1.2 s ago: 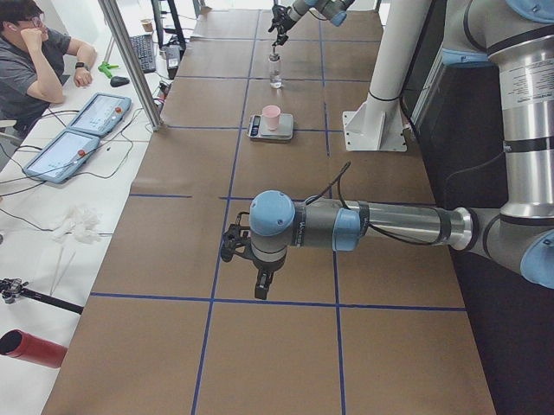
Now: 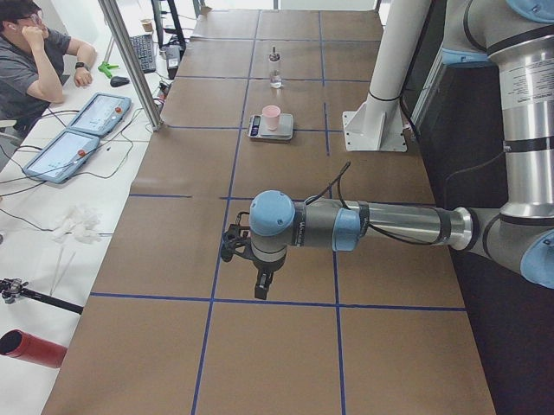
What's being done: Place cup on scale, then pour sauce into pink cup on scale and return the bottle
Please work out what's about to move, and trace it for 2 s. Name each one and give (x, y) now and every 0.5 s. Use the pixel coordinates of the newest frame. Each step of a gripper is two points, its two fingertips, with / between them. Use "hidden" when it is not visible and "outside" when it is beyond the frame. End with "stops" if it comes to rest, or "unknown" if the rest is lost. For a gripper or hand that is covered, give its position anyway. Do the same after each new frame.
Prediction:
robot's right gripper: (275, 3)/outside (282, 12)/(282, 4) stops

